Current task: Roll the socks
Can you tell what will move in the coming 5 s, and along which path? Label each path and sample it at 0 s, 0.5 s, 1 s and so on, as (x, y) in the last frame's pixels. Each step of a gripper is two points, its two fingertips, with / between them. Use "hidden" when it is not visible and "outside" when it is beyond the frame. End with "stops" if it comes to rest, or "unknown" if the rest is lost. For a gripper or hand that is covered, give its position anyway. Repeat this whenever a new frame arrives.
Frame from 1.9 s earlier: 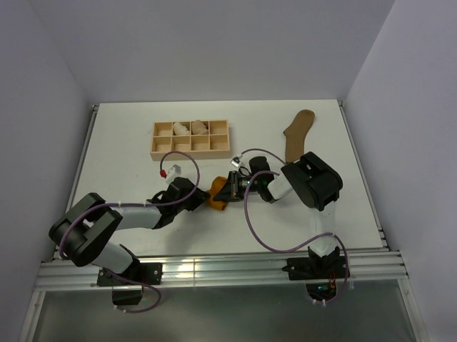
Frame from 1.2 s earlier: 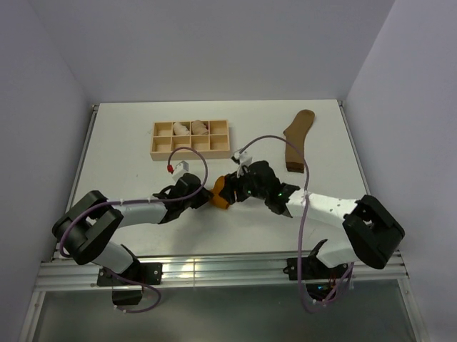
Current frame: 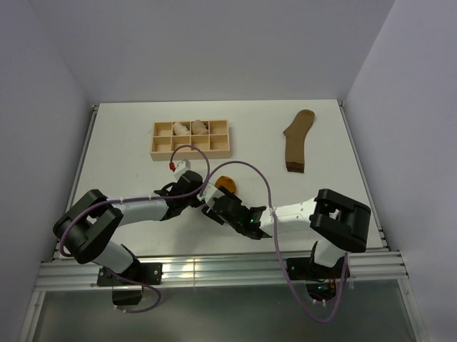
robot's left gripper: (210, 195)/(211, 195) (210, 196)/(211, 195) (209, 195)/(211, 194) (196, 199)/(210, 188) (186, 202)/(199, 191) (192, 203)/(204, 193) (199, 197)/(210, 188) (203, 197)/(211, 190) (209, 192)/(211, 191) stops
robot's right gripper: (214, 208)/(223, 197) (213, 210)/(221, 199) (216, 203)/(217, 202) (213, 202)/(215, 200) (211, 198)/(213, 197) (213, 197)/(214, 196) (214, 197)/(215, 197) (215, 199)/(216, 199) (216, 198)/(218, 198) (220, 196)/(231, 191) (218, 207)/(228, 196)

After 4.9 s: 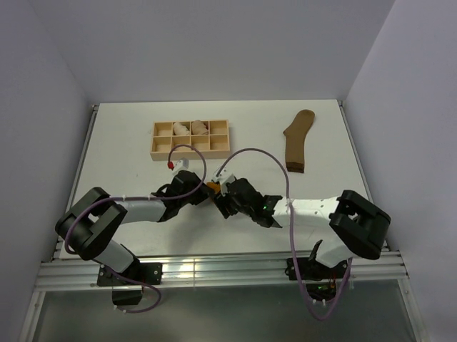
orange sock: (219, 192) (221, 191) (221, 191) (219, 191) (217, 189) (213, 187) stops
robot's left gripper: (211, 192)/(213, 191) (212, 192)/(214, 191) (212, 192)/(214, 191) (211, 191)/(213, 190) (194, 196)/(209, 185) (185, 197)/(197, 184) (190, 200)/(202, 189) (196, 196)/(207, 187) (201, 192)/(207, 187) (205, 190)/(207, 188) (205, 189)/(208, 187)
robot's right gripper: (217, 205)/(227, 195) (219, 208)/(227, 196) (217, 206)/(226, 194) (219, 199)/(220, 198) (215, 198)/(217, 196) (212, 193)/(214, 192) (212, 192)/(213, 192) (212, 195)/(213, 196) (212, 195)/(213, 196) (215, 194)/(222, 194) (213, 198)/(225, 189)

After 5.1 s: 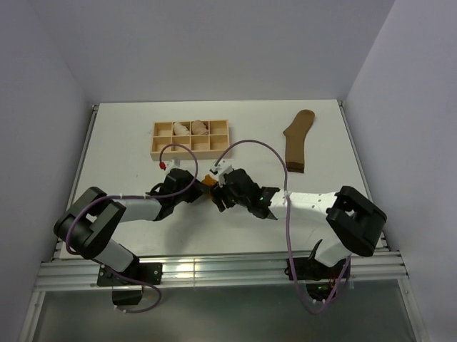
robot's left gripper: (205, 189)/(208, 187) (206, 190)/(208, 188) (205, 190)/(208, 188) (200, 193)/(208, 186) (190, 198)/(201, 185) (189, 198)/(200, 185) (196, 195)/(206, 183) (204, 189)/(215, 178) (207, 188)/(217, 177) (209, 186)/(220, 175) (213, 183)/(218, 177)
robot's right gripper: (213, 199)/(225, 189) (212, 206)/(221, 193) (212, 198)/(217, 191) (212, 195)/(212, 195) (211, 191)/(212, 191) (214, 188)/(214, 188) stops

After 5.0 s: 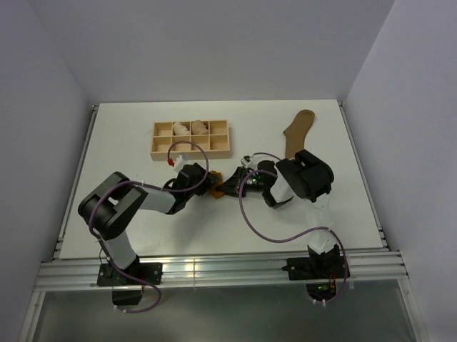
orange sock: (216, 185) (215, 185) (209, 186) (196, 187) hidden hidden hidden hidden hidden hidden hidden
robot's left gripper: (213, 183)/(218, 178) (215, 182)/(219, 178) (204, 182)/(210, 179) (186, 166)/(192, 163) (150, 136)/(155, 132) (147, 135)/(152, 130) (150, 140)/(155, 136) stops
robot's right gripper: (216, 190)/(217, 191) (218, 189)/(224, 193) (243, 184)/(257, 185) (250, 181)/(264, 180) (249, 183)/(262, 181) (247, 183)/(259, 181) (245, 184)/(257, 181) (235, 144)/(247, 144) (227, 143)/(237, 143) (225, 139)/(232, 139) (227, 139)/(228, 139)

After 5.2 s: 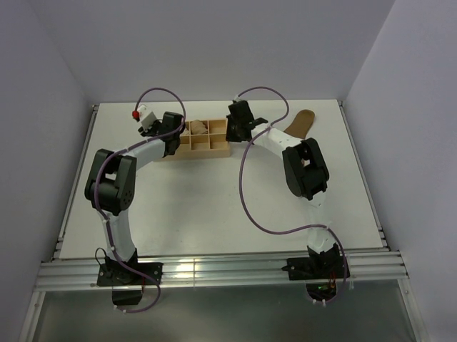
robot's left gripper: (149, 138)/(153, 134) (153, 136)/(158, 131) (150, 138)/(154, 134) (151, 141)/(156, 137) (158, 141)/(162, 137) (158, 144)/(162, 140) (159, 146)/(163, 142) (159, 147)/(163, 143) (159, 151)/(163, 147) (161, 157)/(165, 153) (160, 157)/(165, 153)

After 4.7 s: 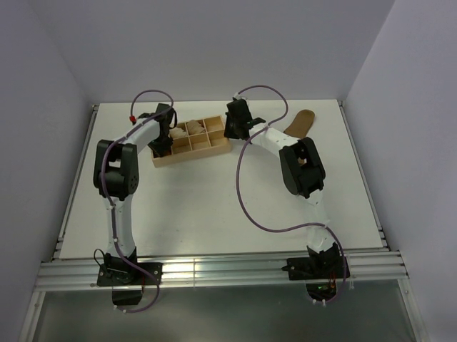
brown sock: (297, 140) (297, 140) (297, 140) (297, 140) (297, 140) (297, 140) (297, 140) (297, 140) (290, 146) (267, 162) (245, 178)
robot's left gripper: (161, 157)/(165, 153) (158, 158)/(165, 152) (157, 154)/(167, 147) (153, 149)/(162, 142) (127, 141)/(147, 123) (98, 150)/(122, 134) (102, 164)/(126, 150) (103, 163)/(128, 149) (106, 162)/(130, 149) stops
robot's right gripper: (225, 134)/(226, 135) (225, 134)/(226, 135) (224, 135)/(224, 135) (222, 135)/(223, 135) (220, 141)/(229, 142) (243, 121)/(261, 124) (295, 149)/(305, 153) (294, 149)/(301, 152) (292, 157)/(298, 160) (263, 177)/(270, 179) (234, 194)/(241, 198)

